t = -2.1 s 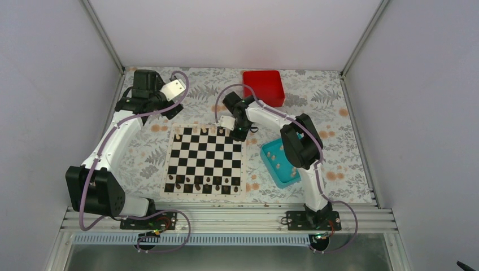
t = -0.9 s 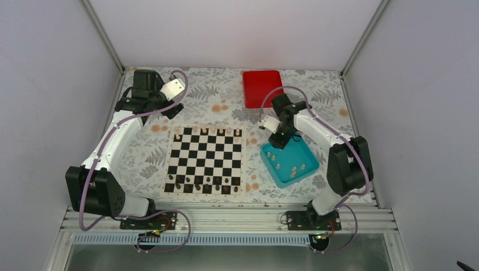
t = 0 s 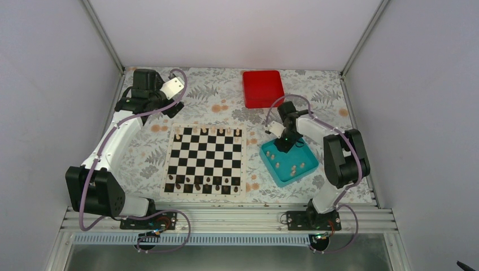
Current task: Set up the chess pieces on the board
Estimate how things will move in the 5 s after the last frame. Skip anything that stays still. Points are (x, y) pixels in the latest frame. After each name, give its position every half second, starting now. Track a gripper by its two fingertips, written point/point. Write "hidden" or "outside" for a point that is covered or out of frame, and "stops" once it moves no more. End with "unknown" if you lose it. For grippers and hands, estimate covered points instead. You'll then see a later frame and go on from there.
robot's right gripper: (280, 150)/(284, 144) (282, 143)/(283, 142) (254, 128)/(255, 126) (230, 138)/(230, 136) (229, 140)/(230, 138) (229, 141)/(230, 139) (229, 140)/(230, 137) (229, 141)/(231, 135) (249, 130)/(253, 121) (278, 152)/(284, 144) (272, 154)/(277, 148)

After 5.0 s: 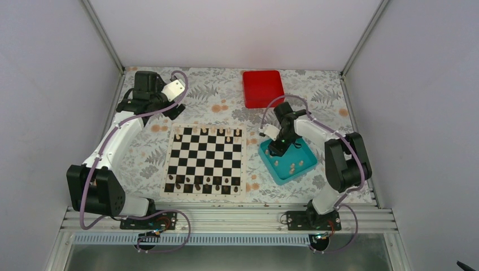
light wooden pawn: (272, 155) hidden hidden hidden hidden hidden hidden (220, 139) stops
robot's right gripper: (271, 155)/(276, 148) (271, 154)/(272, 152) (266, 136)/(267, 134) (224, 133)/(224, 130) (220, 138)/(220, 136) (219, 140)/(220, 138) (218, 141)/(220, 134) (246, 133)/(251, 120) (274, 161)/(280, 148) (275, 165)/(281, 155) (276, 162)/(279, 157)

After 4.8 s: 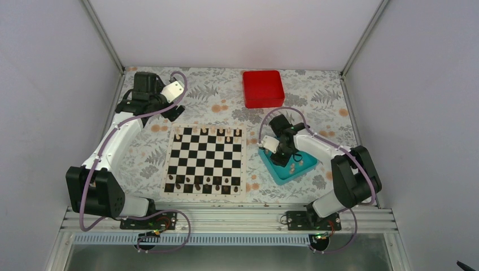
robot's right gripper: (275, 164)/(279, 157) (277, 163)/(280, 158) (278, 164)/(280, 160) (278, 153)/(279, 151) (242, 128)/(243, 126) (213, 138)/(214, 136) (214, 141)/(215, 139) (214, 140)/(214, 138) (214, 140)/(214, 137) (213, 141)/(214, 135) (253, 130)/(258, 117)

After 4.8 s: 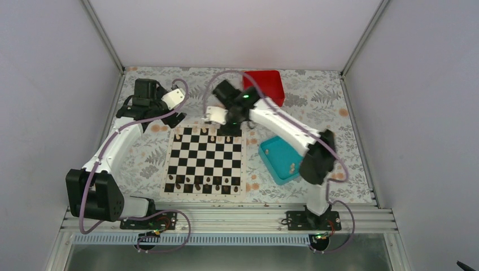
robot's right gripper: (225, 134)/(227, 123) (280, 157)/(287, 146) (288, 162)/(294, 152) (290, 171)/(295, 161) (290, 175)/(295, 166) (290, 177)/(295, 169) (292, 177)/(298, 169) (295, 176)/(298, 171) (294, 156)/(296, 152) (292, 157)/(297, 151) (292, 165)/(298, 158)

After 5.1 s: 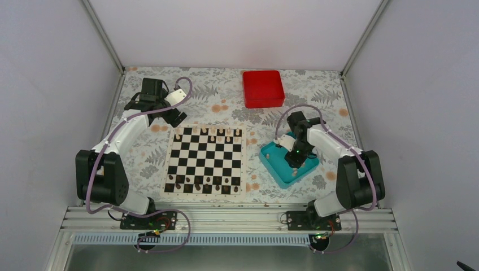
light wooden pawn: (295, 168) hidden hidden hidden hidden hidden hidden hidden hidden (204, 139) (204, 139)
robot's left gripper: (171, 98)/(186, 116) (171, 98)/(186, 116) (171, 98)/(186, 116) (172, 98)/(186, 116) (172, 98)/(186, 116) (158, 99)/(174, 116) (142, 97)/(160, 113) (144, 98)/(161, 114) stops
robot's right gripper: (292, 166)/(298, 159) (293, 171)/(299, 164) (296, 168)/(298, 166) (287, 136)/(288, 135) (232, 123)/(233, 120) (205, 135)/(205, 132) (203, 137)/(203, 135) (204, 139)/(204, 137) (205, 141)/(205, 136) (204, 140)/(205, 134) (207, 136)/(208, 126)

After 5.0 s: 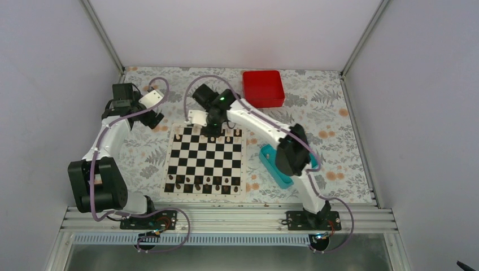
teal tray: (289, 160) (289, 160) (289, 160) (289, 160) (287, 157) (287, 157) (292, 156) (291, 158) (286, 159) (281, 160) (275, 162)
robot's left gripper: (146, 99)/(163, 115) (203, 78)/(211, 97) (256, 118)/(256, 118) (265, 121)/(265, 121) (264, 136)/(264, 136) (262, 150)/(262, 150) (266, 160)/(266, 160) (271, 173)/(271, 173) (273, 180)/(273, 180) (277, 193)/(277, 193) (278, 195)/(278, 195)
robot's right gripper: (208, 136)/(210, 126) (281, 129)/(282, 128) (314, 172)/(320, 167) (315, 178)/(324, 172) (313, 166)/(322, 160) (312, 155)/(321, 150) (312, 146)/(321, 141) (305, 144)/(313, 139) (295, 140)/(303, 134) (287, 138)/(294, 131) (278, 140)/(285, 132)

